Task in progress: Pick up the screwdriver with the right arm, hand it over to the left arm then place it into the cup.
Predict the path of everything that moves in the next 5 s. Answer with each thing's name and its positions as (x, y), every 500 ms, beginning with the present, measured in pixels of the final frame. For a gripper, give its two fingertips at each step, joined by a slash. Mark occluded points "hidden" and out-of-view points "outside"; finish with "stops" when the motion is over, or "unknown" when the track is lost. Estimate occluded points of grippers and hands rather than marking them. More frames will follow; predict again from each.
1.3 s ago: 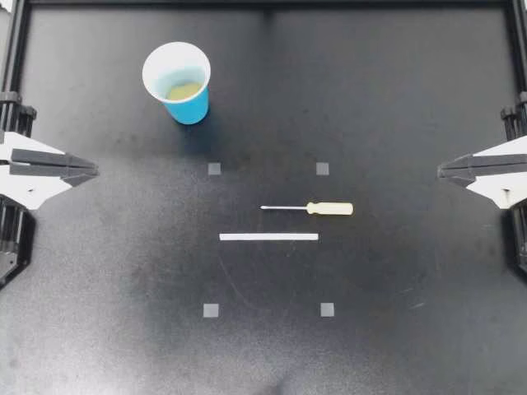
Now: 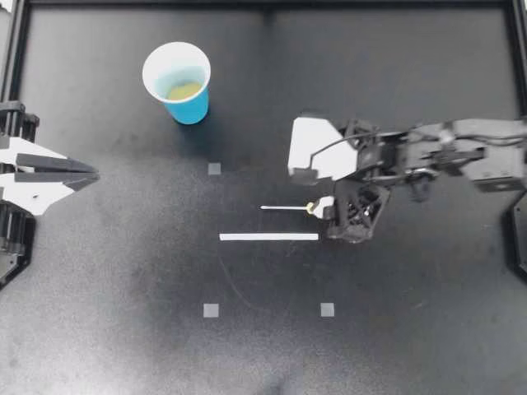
yellow-handled screwdriver: (310, 208) (310, 208) (309, 210) (300, 206) (279, 192) (257, 184) (244, 184) (238, 182) (234, 179) (223, 162) (203, 123)
left gripper: (98, 171)/(99, 177) (98, 171)/(99, 177) (98, 171)/(99, 178) (118, 168)/(117, 182) (167, 158)/(163, 191) (216, 150)/(215, 190) (243, 154)/(245, 191) (247, 160)/(247, 188) (243, 163)/(242, 177) (233, 148)/(232, 154) (211, 104)/(211, 110)
right gripper: (324, 174)/(328, 211) (318, 188)/(321, 218) (319, 199)/(321, 219) (308, 200)/(309, 214) (281, 185)/(280, 203) (258, 177)/(256, 198) (246, 176)/(244, 198) (244, 172)/(243, 200) (246, 165)/(245, 203) (251, 159)/(251, 202) (263, 154)/(263, 197)

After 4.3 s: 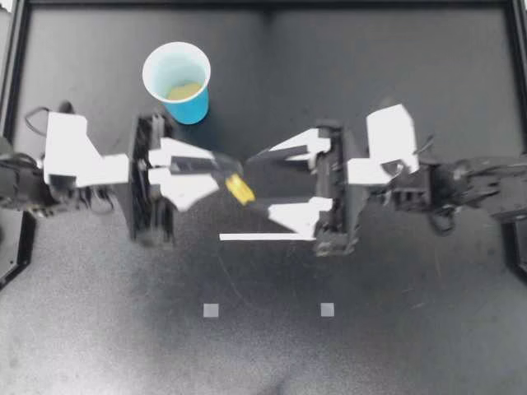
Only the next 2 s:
yellow-handled screwdriver: (231, 178) (211, 138) (191, 99) (176, 70) (180, 84)
left gripper: (241, 165)/(240, 171) (220, 122)/(219, 127) (198, 78)/(199, 84) (181, 45)/(185, 55) (187, 56)/(198, 85)
right gripper: (246, 160)/(246, 204) (258, 156)/(258, 199) (270, 152)/(270, 194) (281, 148)/(280, 190) (285, 148)/(284, 190)

